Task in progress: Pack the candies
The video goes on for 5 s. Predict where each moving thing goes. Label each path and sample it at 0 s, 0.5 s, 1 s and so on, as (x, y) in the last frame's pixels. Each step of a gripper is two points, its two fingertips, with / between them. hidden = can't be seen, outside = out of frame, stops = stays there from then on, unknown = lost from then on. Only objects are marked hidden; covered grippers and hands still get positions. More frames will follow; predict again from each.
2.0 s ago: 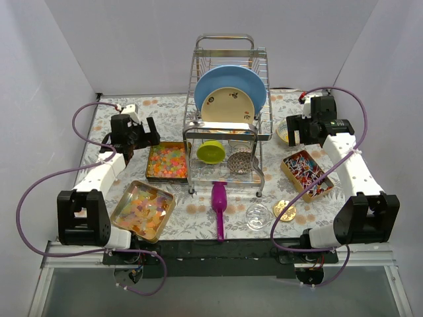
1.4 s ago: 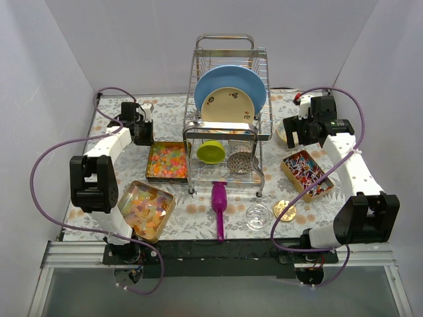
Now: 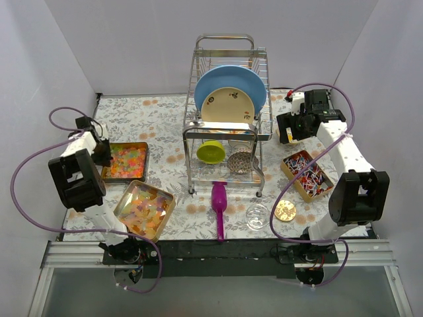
metal dish rack: (227, 120) (227, 120) (227, 120) (227, 120) (227, 120) (228, 119) (224, 114) (207, 103) (197, 98) (188, 94) (186, 93)
large blue plate: (230, 92) (230, 92) (230, 92) (230, 92) (230, 92) (231, 91) (226, 84) (200, 72) (184, 67) (171, 63) (167, 61)
cream floral plate: (227, 109) (227, 109) (227, 109) (227, 109) (227, 109) (228, 107) (224, 102) (197, 89) (181, 84) (168, 79) (163, 78)
lime green bowl: (211, 152) (211, 152) (211, 152) (211, 152) (211, 152) (211, 151) (209, 145) (193, 131) (184, 124) (177, 119) (174, 118)
brown patterned bowl: (242, 162) (242, 162) (242, 162) (242, 162) (242, 162) (242, 161) (239, 157) (217, 149) (203, 144) (192, 141) (188, 139)
teal and white cup: (241, 141) (241, 141) (241, 141) (241, 141) (241, 141) (241, 140) (240, 135) (227, 127) (218, 125) (209, 124) (206, 124)
robot's left gripper: (109, 165)/(110, 165) (128, 148)/(132, 149) (151, 165)/(152, 166) (156, 170)/(156, 171) (187, 156)/(187, 157) (212, 166)/(212, 167) (192, 142)/(194, 143) (158, 128)/(162, 129) (146, 120)/(149, 120) (134, 112)/(141, 112) (126, 138)/(147, 140)
robot's right gripper: (281, 141)/(301, 135) (275, 130)/(294, 123) (258, 117)/(273, 110) (252, 98)/(267, 93) (252, 98)/(267, 94) (252, 98)/(268, 94) (255, 95)/(271, 93) (254, 98)/(270, 96) (249, 101)/(265, 98) (244, 105)/(260, 102) (250, 116)/(266, 106)

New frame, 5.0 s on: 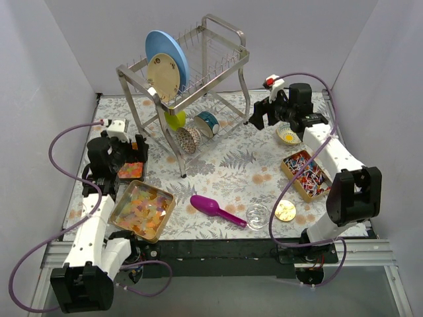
magenta plastic scoop: (215, 209) (215, 209) (215, 209) (215, 209) (215, 209) (215, 209) (215, 209) (213, 206) (207, 196) (228, 161) (229, 158)
robot's left gripper: (127, 142)/(148, 144) (136, 165)/(155, 175) (137, 161)/(150, 165) (134, 159)/(145, 161) (139, 160)/(142, 163) (147, 182)/(148, 183) (141, 169)/(143, 170) (138, 163)/(142, 165) (133, 137)/(151, 154) (175, 107)/(181, 129) (189, 128)/(191, 149)
robot's right gripper: (250, 119)/(265, 109) (253, 157)/(260, 141) (245, 157)/(251, 141) (242, 152)/(249, 137) (244, 154)/(250, 139) (231, 193)/(228, 177) (224, 224)/(223, 208) (228, 219)/(229, 208) (223, 198)/(224, 193) (244, 171)/(244, 167) (244, 171)/(243, 168)

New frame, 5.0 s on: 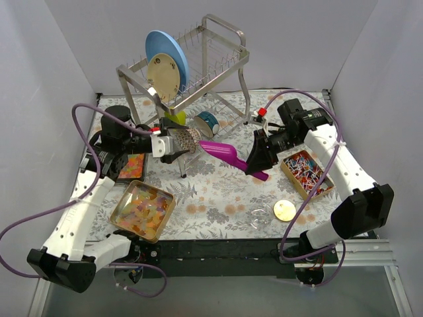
magenta plastic scoop: (229, 158) (229, 156) (236, 161) (246, 165) (261, 152) (264, 148) (265, 147) (266, 147) (268, 140) (296, 160) (324, 156)
robot's left gripper: (188, 128)/(190, 149) (209, 134)/(208, 148) (213, 139)/(213, 142) (225, 153)/(225, 155) (240, 143)/(241, 145) (244, 141)/(244, 142) (244, 142)/(245, 143) (245, 141)/(245, 143) (245, 134)/(249, 141) (247, 114)/(255, 124) (264, 139)/(270, 145)
robot's right gripper: (244, 171)/(243, 168) (242, 170)/(241, 167) (245, 173)/(244, 170) (268, 150)/(277, 132) (276, 159)/(284, 140) (276, 158)/(280, 144) (278, 157)/(281, 146) (278, 154)/(281, 144) (279, 148)/(282, 140) (305, 167)/(309, 161) (333, 165)/(340, 162)

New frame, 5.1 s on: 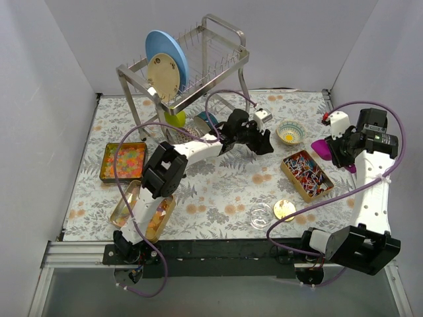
rectangular tin of lollipops: (307, 176) (307, 176) (306, 176) (301, 175) (278, 175) stops
magenta plastic scoop: (330, 154) (330, 155) (329, 159) (326, 163) (322, 171) (315, 169) (312, 171) (308, 171) (300, 172) (293, 172) (286, 172)
robot's left gripper: (267, 144)/(273, 150) (280, 151)/(288, 158) (278, 153)/(287, 159) (274, 154)/(281, 160) (249, 166)/(258, 172) (247, 150)/(257, 159) (237, 164)/(239, 165) (244, 171)/(244, 172) (248, 178)/(249, 178) stops
robot's right gripper: (334, 162)/(341, 159) (335, 164)/(342, 161) (334, 167)/(341, 164) (330, 171)/(337, 167) (330, 178)/(334, 173) (326, 173)/(326, 166) (325, 173)/(324, 167) (319, 171)/(318, 165) (312, 172)/(312, 166) (304, 177)/(305, 172) (293, 176)/(294, 170)

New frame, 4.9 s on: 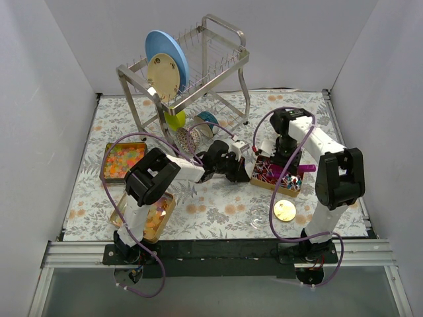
magenta plastic scoop: (288, 170) (281, 179) (279, 178) (280, 177) (287, 174) (290, 170) (292, 165) (296, 163) (298, 163) (299, 164) (299, 167)
robot's left gripper: (250, 180)/(250, 180) (245, 179)/(246, 180) (242, 174)/(242, 174) (239, 173)/(239, 174) (237, 171)/(238, 172) (234, 169)/(235, 171) (231, 166)/(232, 169) (251, 187)/(255, 192) (255, 199)/(260, 205) (255, 199)/(260, 204) (248, 207)/(253, 213)
robot's right gripper: (294, 175)/(296, 170) (290, 186)/(291, 181) (288, 185)/(290, 180) (288, 185)/(289, 179) (295, 183)/(296, 178) (296, 180)/(297, 174) (304, 182)/(304, 176) (309, 170)/(311, 164) (310, 175)/(311, 170) stops

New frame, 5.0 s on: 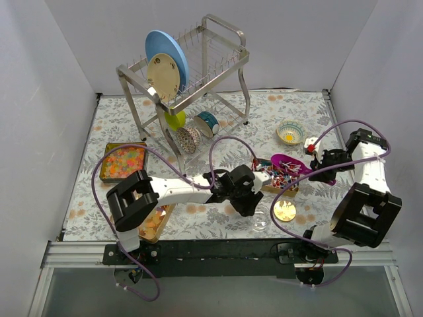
magenta plastic scoop: (299, 167) (292, 170) (284, 181) (276, 190) (269, 197) (263, 203) (263, 203) (265, 198) (287, 179) (305, 169) (307, 165)
clear round jar: (259, 217) (246, 216) stops
robot's left gripper: (248, 207)/(253, 214) (233, 199)/(240, 206) (214, 161)/(223, 167) (215, 161)/(224, 166) (214, 162)/(223, 167) (214, 161)/(223, 166) (215, 161)/(224, 167) (218, 163)/(226, 169) (232, 162)/(233, 163) (239, 166)/(240, 167) (245, 167)/(245, 168)
robot's right gripper: (309, 179)/(311, 173) (305, 180)/(306, 173) (296, 186)/(295, 179) (296, 186)/(293, 180) (288, 187)/(284, 181) (284, 189)/(279, 183) (285, 187)/(280, 182) (286, 185)/(282, 179) (309, 173)/(308, 166) (327, 165)/(325, 159) (326, 156)/(323, 151)

